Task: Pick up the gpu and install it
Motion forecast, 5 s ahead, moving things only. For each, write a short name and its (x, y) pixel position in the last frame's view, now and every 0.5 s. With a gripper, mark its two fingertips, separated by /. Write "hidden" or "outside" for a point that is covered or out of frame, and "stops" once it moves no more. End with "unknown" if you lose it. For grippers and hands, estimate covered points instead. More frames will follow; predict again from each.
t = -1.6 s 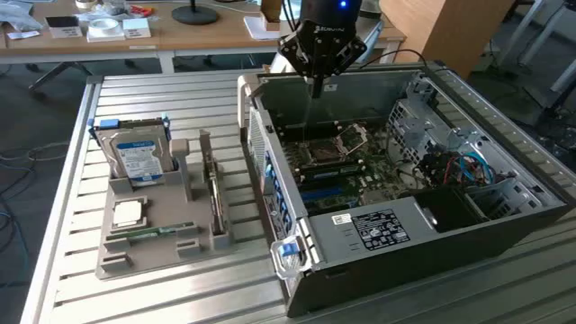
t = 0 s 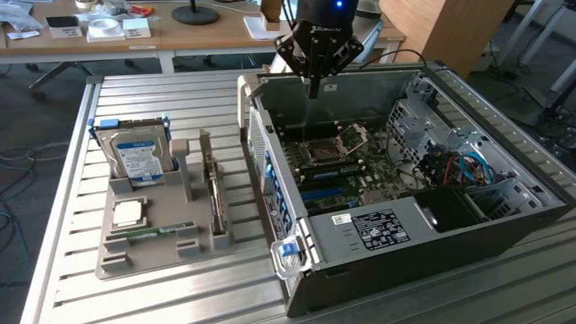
gripper: (310, 95)/(309, 95) (307, 95)/(307, 95) (304, 95)/(304, 95) (299, 95)/(298, 95) (290, 95)/(290, 95) (281, 96)/(281, 96) (273, 96)/(273, 96) (264, 96)/(264, 96) (255, 97)/(255, 97) (247, 97)/(247, 97) (240, 98)/(239, 98)

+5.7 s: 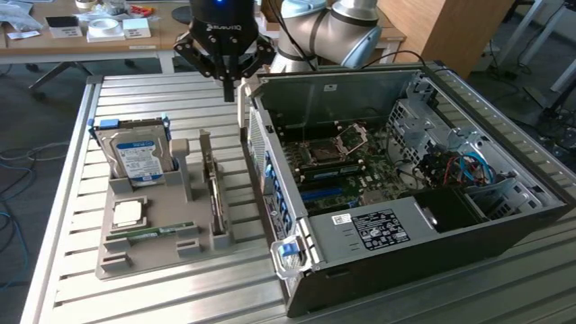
gripper: (229, 99)/(229, 99) (222, 99)/(222, 99) (222, 99)/(221, 99) (219, 100)/(219, 100) (215, 100)/(214, 100) (209, 101)/(208, 101) (204, 102)/(204, 102) (203, 103)/(202, 103) stops

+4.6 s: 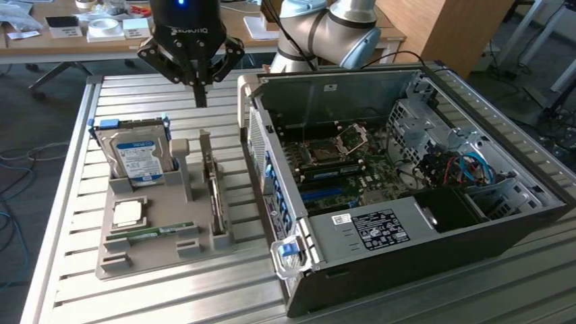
gripper: (202, 104)/(202, 104) (201, 107)/(201, 107) (201, 111)/(200, 111) (200, 115)/(200, 115) (201, 120)/(201, 120) (201, 122)/(200, 122) (200, 125)/(200, 125) stops

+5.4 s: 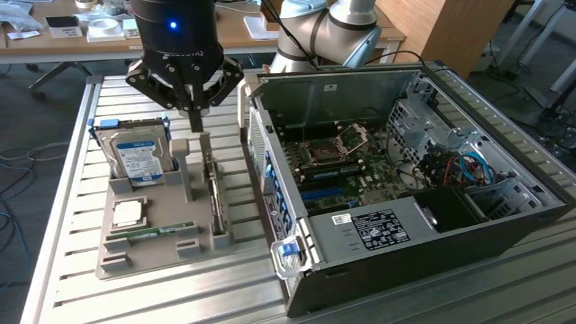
gripper: (198, 129)/(198, 129) (198, 129)/(198, 129) (204, 129)/(193, 129) (210, 128)/(186, 129) (212, 128)/(184, 130) (213, 133)/(185, 135) (214, 137)/(186, 139) (215, 142)/(187, 144) (215, 145)/(188, 147) (215, 145)/(188, 148) (216, 150)/(189, 153)

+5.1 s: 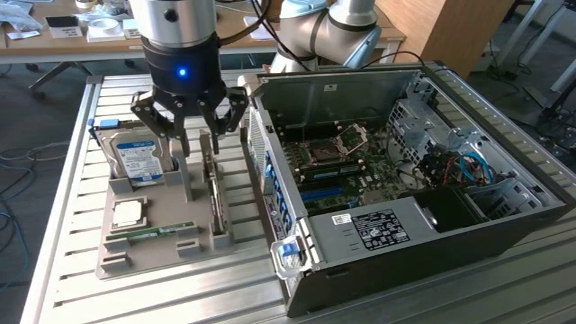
gripper: (216, 151)/(189, 154) (216, 155)/(190, 157) (216, 157)/(191, 160) (217, 161)/(191, 164) (217, 165)/(192, 168) (217, 166)/(192, 169) (218, 170)/(193, 172) (218, 172)/(194, 174) (221, 172)/(196, 175) (221, 176)/(197, 178) (221, 177)/(197, 180)

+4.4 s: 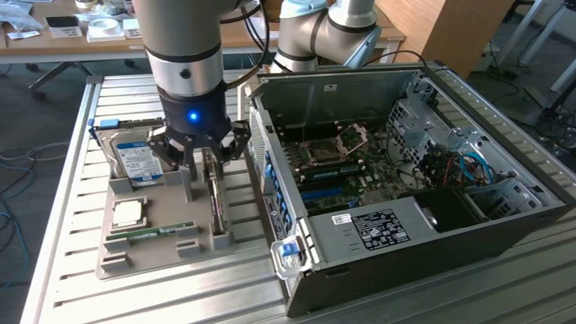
gripper: (221, 175)/(197, 177) (221, 177)/(197, 180) (222, 179)/(198, 181) (224, 180)/(200, 182) (224, 183)/(201, 185) (224, 184)/(201, 187) (224, 185)/(201, 188) (224, 186)/(202, 189) stops

